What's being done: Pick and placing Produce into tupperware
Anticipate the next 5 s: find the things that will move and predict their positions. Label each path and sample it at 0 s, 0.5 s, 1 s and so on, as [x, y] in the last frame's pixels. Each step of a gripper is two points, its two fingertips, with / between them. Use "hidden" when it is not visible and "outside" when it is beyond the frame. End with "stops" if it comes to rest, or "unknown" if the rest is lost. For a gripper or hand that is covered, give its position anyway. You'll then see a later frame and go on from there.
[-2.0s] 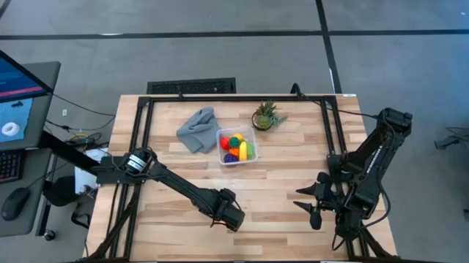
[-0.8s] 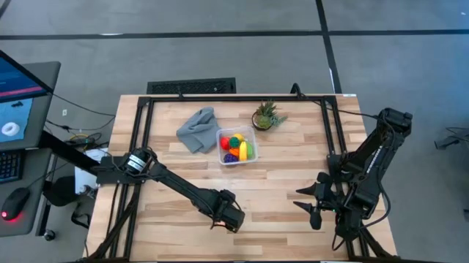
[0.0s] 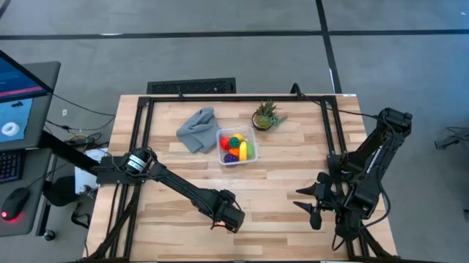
peach-colored toy fruit: [222, 220] [222, 220] [222, 220] hidden hidden hidden [249, 187] hidden hidden hidden hidden
robot's left gripper: [217, 212]/[230, 222] [218, 213]/[228, 221] [218, 213]/[228, 221] [225, 210]/[234, 218] [235, 200]/[244, 209] [241, 194]/[250, 204] [244, 181]/[253, 192] [239, 164]/[247, 174] [239, 147]/[248, 157] [236, 133]/[244, 142] [229, 137]/[236, 146]

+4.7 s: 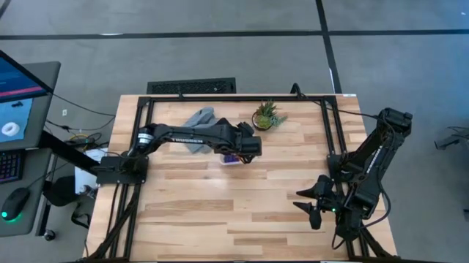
robot's left gripper: [233, 133]/[241, 143] [227, 139]/[235, 149] [226, 145]/[233, 154] [225, 146]/[232, 155] [223, 145]/[232, 157] [226, 145]/[235, 157] [242, 144]/[250, 160] [237, 140]/[247, 158] [223, 148]/[230, 171] [192, 139]/[191, 167] [130, 120]/[119, 150]
robot's right gripper: [294, 203]/[297, 193] [294, 203]/[297, 193] [294, 203]/[297, 193] [293, 203]/[297, 193] [293, 203]/[297, 193] [293, 203]/[297, 193] [293, 203]/[297, 193] [293, 202]/[296, 191] [283, 207]/[285, 193] [288, 184]/[288, 167] [304, 162]/[299, 144]

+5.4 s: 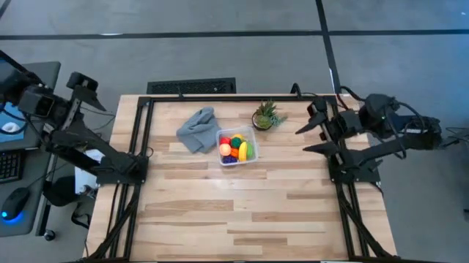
robot's left gripper: [109, 113]/[97, 141] [118, 136]/[106, 160] [131, 147]/[119, 170] [139, 158]/[126, 180] [158, 164]/[147, 184] [167, 152]/[158, 170] [172, 150]/[164, 168] [168, 145]/[162, 163] [171, 147]/[164, 165] stops
robot's right gripper: [304, 150]/[296, 133] [287, 142]/[275, 128] [281, 134]/[270, 120] [267, 131]/[258, 117] [263, 131]/[254, 117] [265, 134]/[255, 121] [264, 130]/[255, 117] [265, 126]/[256, 114] [260, 128]/[253, 116] [275, 127]/[271, 115] [288, 138]/[286, 126]

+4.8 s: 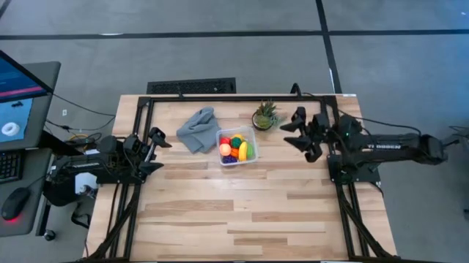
robot's left gripper: [172, 147]/[165, 164] [172, 148]/[164, 165] [173, 147]/[164, 164] [174, 147]/[166, 164] [174, 145]/[167, 161] [174, 145]/[167, 162] [179, 153]/[171, 169] [182, 149]/[178, 165] [185, 152]/[182, 168] [186, 158]/[183, 174] [187, 158]/[183, 174]
robot's right gripper: [285, 137]/[280, 126] [297, 141]/[294, 130] [298, 149]/[295, 138] [308, 150]/[303, 139] [313, 154]/[307, 142] [310, 157]/[305, 146] [299, 162]/[296, 151] [297, 163]/[294, 154] [296, 161]/[294, 152] [296, 163]/[293, 153] [298, 172]/[293, 162]

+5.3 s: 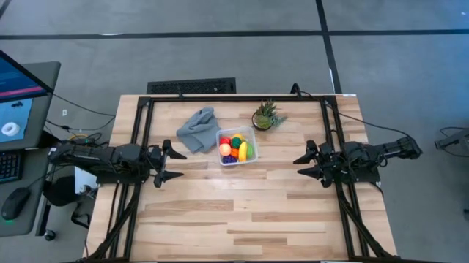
robot's left gripper: [187, 159]/[184, 174] [187, 159]/[184, 174] [187, 152]/[186, 169] [187, 155]/[184, 172] [188, 151]/[187, 167] [186, 154]/[182, 170] [175, 157]/[168, 174] [180, 156]/[174, 173] [182, 151]/[179, 169] [184, 158]/[180, 175] [184, 156]/[181, 173]
robot's right gripper: [298, 172]/[293, 162] [297, 172]/[293, 162] [297, 172]/[293, 161] [296, 168]/[293, 156] [295, 164]/[293, 154] [297, 161]/[294, 151] [298, 164]/[295, 154] [297, 159]/[295, 149] stops

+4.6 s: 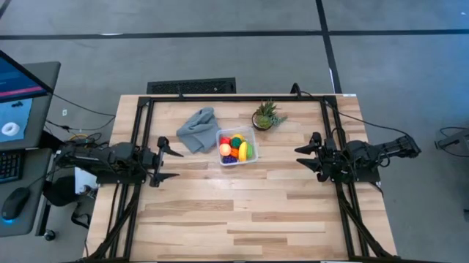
robot's right gripper: [297, 160]/[295, 150] [296, 161]/[294, 151] [297, 171]/[294, 159] [297, 173]/[294, 161] [295, 163]/[293, 151] stops

